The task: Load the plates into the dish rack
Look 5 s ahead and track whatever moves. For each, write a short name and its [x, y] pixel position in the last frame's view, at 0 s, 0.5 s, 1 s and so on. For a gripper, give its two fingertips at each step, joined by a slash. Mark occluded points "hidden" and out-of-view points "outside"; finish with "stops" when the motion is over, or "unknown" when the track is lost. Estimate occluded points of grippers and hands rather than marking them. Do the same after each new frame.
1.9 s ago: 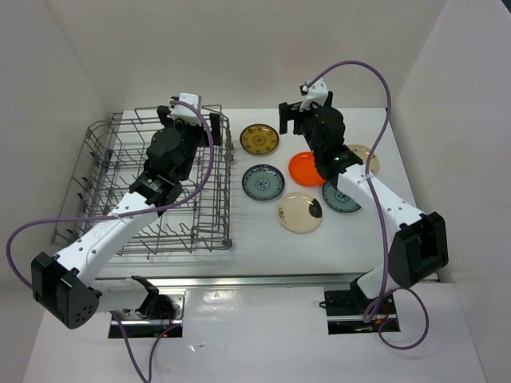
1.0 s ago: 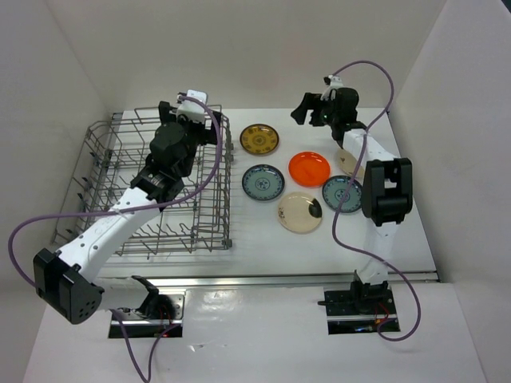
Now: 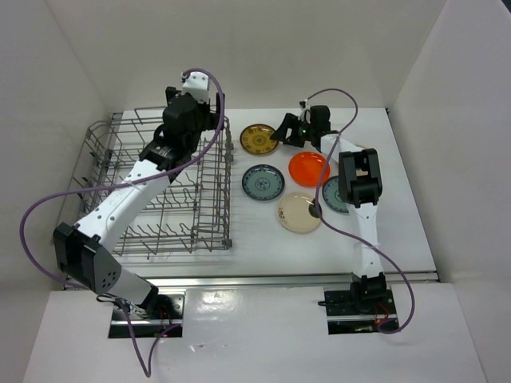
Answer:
yellow patterned plate: [259, 139] [256, 139] [267, 141] [265, 103] [259, 118] [262, 119] [220, 112] [137, 97] [119, 112] [96, 133] [86, 149]
robot's left gripper: [187, 103]/[218, 107] [181, 104]/[211, 107] [189, 104]/[218, 109] [224, 109]/[246, 124] [230, 113]/[250, 128] [243, 120]/[243, 120] [227, 116]/[227, 116] [126, 109]/[126, 109] [101, 115]/[101, 115] [79, 143]/[79, 143] [69, 167]/[69, 167]
robot's right gripper: [270, 139]/[283, 143] [269, 141]/[274, 142] [285, 140]/[285, 140] [293, 93]/[293, 93] [282, 110]/[282, 110] [287, 110]/[287, 110] [278, 122]/[303, 112] [287, 135]/[314, 133] [282, 138]/[306, 136] [281, 137]/[305, 135] [280, 143]/[303, 142]

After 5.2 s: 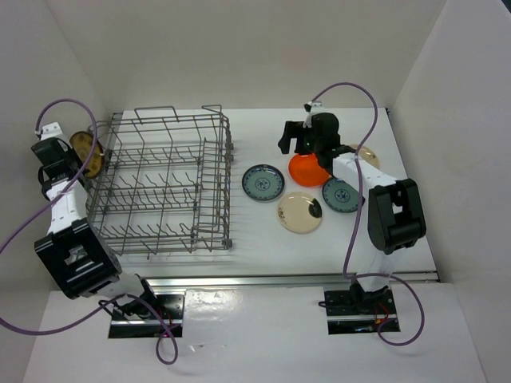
yellow patterned plate: [87, 155] [94, 159] [100, 163] [106, 167] stops
blue patterned plate: [263, 183] [263, 183] [263, 183] [263, 183] [263, 183] [263, 183] [263, 183] [263, 183] [264, 181] [267, 175] [267, 162]
robot's left gripper: [73, 167]/[73, 167] [82, 170]/[82, 170] [87, 175]/[87, 175] [92, 178]/[93, 178] [65, 178]/[92, 166] [91, 117]/[122, 112] [126, 131]/[155, 131] [130, 138]/[158, 138] [132, 139]/[160, 139] [138, 138]/[164, 139] [166, 128]/[183, 133]
robot's right gripper: [280, 143]/[302, 142] [280, 147]/[302, 147] [280, 151]/[301, 151] [279, 157]/[300, 156] [279, 158]/[299, 158] [279, 173]/[298, 174] [278, 177]/[296, 178] [271, 179]/[288, 180] [271, 181]/[285, 182] [278, 175]/[278, 175] [299, 132]/[299, 132]

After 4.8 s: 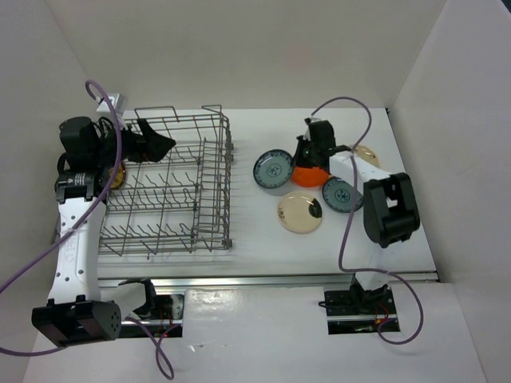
blue patterned plate: [273, 168] [261, 155] [249, 142] [235, 137] [172, 126] [112, 119] [108, 138] [106, 150] [110, 158] [116, 165] [120, 168]
robot's left gripper: [152, 138]/[174, 140] [192, 116]/[203, 124] [219, 126]/[228, 130] [230, 131]/[230, 131] [175, 106]/[175, 106] [95, 120]/[95, 120] [82, 145]/[82, 145] [93, 148]/[93, 148] [96, 154]/[96, 154] [107, 163]/[107, 163] [99, 164]/[118, 164]
robot's right gripper: [292, 162]/[292, 162] [291, 112]/[291, 112] [267, 123]/[267, 123] [266, 124]/[266, 123] [266, 147]/[286, 138] [267, 143]/[291, 137] [268, 139]/[291, 135] [272, 137]/[293, 134] [276, 135]/[297, 133] [282, 137]/[303, 136] [295, 146]/[316, 147]

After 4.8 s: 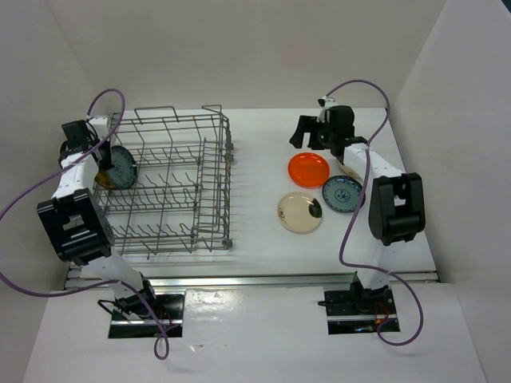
orange plate: [309, 169] [309, 169] [309, 169] [309, 169] [307, 169] [305, 162] [303, 148] [294, 136] [285, 131] [232, 113] [129, 102]
robot's left gripper: [107, 163]/[111, 163] [95, 144]/[124, 145] [138, 88]/[168, 94] [183, 109]/[206, 118] [215, 117]/[234, 129] [241, 129]/[259, 142] [259, 132]/[275, 139] [270, 133]/[280, 137] [270, 133]/[270, 133] [215, 95]/[215, 95] [105, 117]/[105, 117]
robot's right gripper: [291, 141]/[312, 141] [298, 156]/[319, 158] [312, 172]/[333, 180] [312, 153]/[333, 158] [315, 166]/[331, 170] [321, 164]/[321, 164] [329, 130]/[329, 130] [316, 128]/[316, 128] [308, 129]/[309, 129] [305, 128]/[328, 127] [303, 144]/[324, 146]

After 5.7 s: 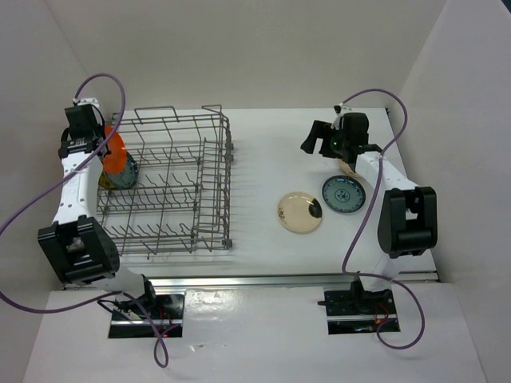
orange plate: [113, 149] [123, 157] [131, 165] stops
cream plate with small motifs: [359, 160] [359, 160] [359, 160] [359, 160] [359, 160] [359, 160] [359, 160] [353, 159] [336, 150] [305, 129] [278, 120]
robot's left gripper: [93, 151]/[93, 151] [105, 157]/[105, 157] [116, 165]/[116, 165] [111, 167]/[134, 167] [118, 109]/[150, 110] [182, 114]/[204, 119] [197, 117]/[218, 124] [204, 119]/[225, 127] [225, 120]/[244, 130] [262, 139]/[275, 143] [260, 134]/[269, 136]
robot's right gripper: [302, 146]/[323, 150] [302, 146]/[323, 150] [303, 146]/[324, 150] [306, 146]/[328, 150] [348, 150]/[371, 159] [364, 164]/[384, 178] [360, 168]/[377, 182] [362, 166]/[367, 171] [361, 163]/[361, 163] [326, 119]/[326, 119] [302, 116]/[302, 116]

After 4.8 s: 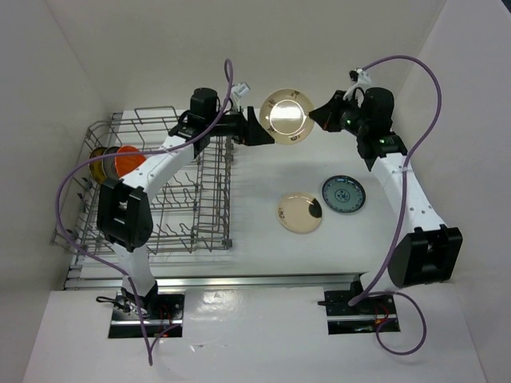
cream plate with small motifs: [287, 117] [273, 121] [216, 107] [140, 106] [125, 141] [130, 153] [140, 164] [143, 167] stops
robot's left gripper: [264, 138]/[274, 140] [263, 132]/[263, 132] [196, 105]/[196, 105] [123, 120]/[123, 120] [112, 149]/[112, 149] [116, 157]/[116, 157] [131, 170]/[131, 170] [135, 170]/[151, 171] [130, 124]/[160, 128] [151, 101]/[180, 105] [174, 93]/[199, 100]
robot's right gripper: [311, 113]/[311, 113] [299, 122]/[299, 122] [292, 129]/[315, 128] [294, 139]/[317, 141] [300, 139]/[322, 142] [311, 143]/[333, 147] [336, 144]/[359, 151] [340, 149]/[363, 157] [350, 162]/[374, 172] [354, 182]/[376, 197] [350, 200]/[368, 216]

